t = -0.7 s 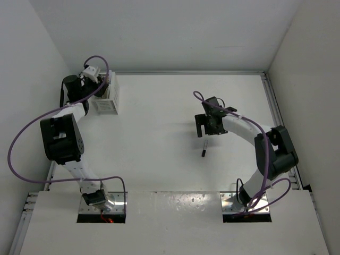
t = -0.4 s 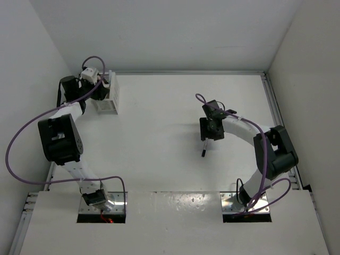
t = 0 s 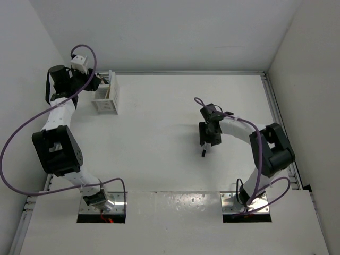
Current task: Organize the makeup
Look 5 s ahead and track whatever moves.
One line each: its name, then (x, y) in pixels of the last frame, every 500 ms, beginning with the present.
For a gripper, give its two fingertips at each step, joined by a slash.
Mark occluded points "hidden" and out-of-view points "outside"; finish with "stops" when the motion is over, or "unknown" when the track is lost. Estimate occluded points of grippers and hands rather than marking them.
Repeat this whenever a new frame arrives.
clear makeup tube with black cap: (205, 148) (205, 149) (190, 138) (160, 122) (149, 114) (144, 106) (117, 74) (107, 78) (105, 81) stops
robot's left gripper: (91, 76)/(100, 79) (93, 80)/(102, 82) (128, 91)/(134, 95) (150, 101)/(153, 107) (151, 103)/(152, 106) (150, 103)/(151, 104) (114, 61)/(116, 62) (107, 68)/(109, 68) (99, 65)/(112, 69) (55, 57)/(75, 57) (63, 116)/(81, 113)
robot's right gripper: (203, 145)/(211, 145) (206, 150)/(206, 150) (186, 134)/(187, 134) (152, 115)/(152, 114) (149, 114)/(149, 113) (146, 116)/(154, 108) (159, 115)/(172, 107) (167, 115)/(181, 108) (170, 115)/(184, 109) (198, 112)/(214, 111) (222, 128)/(240, 129)

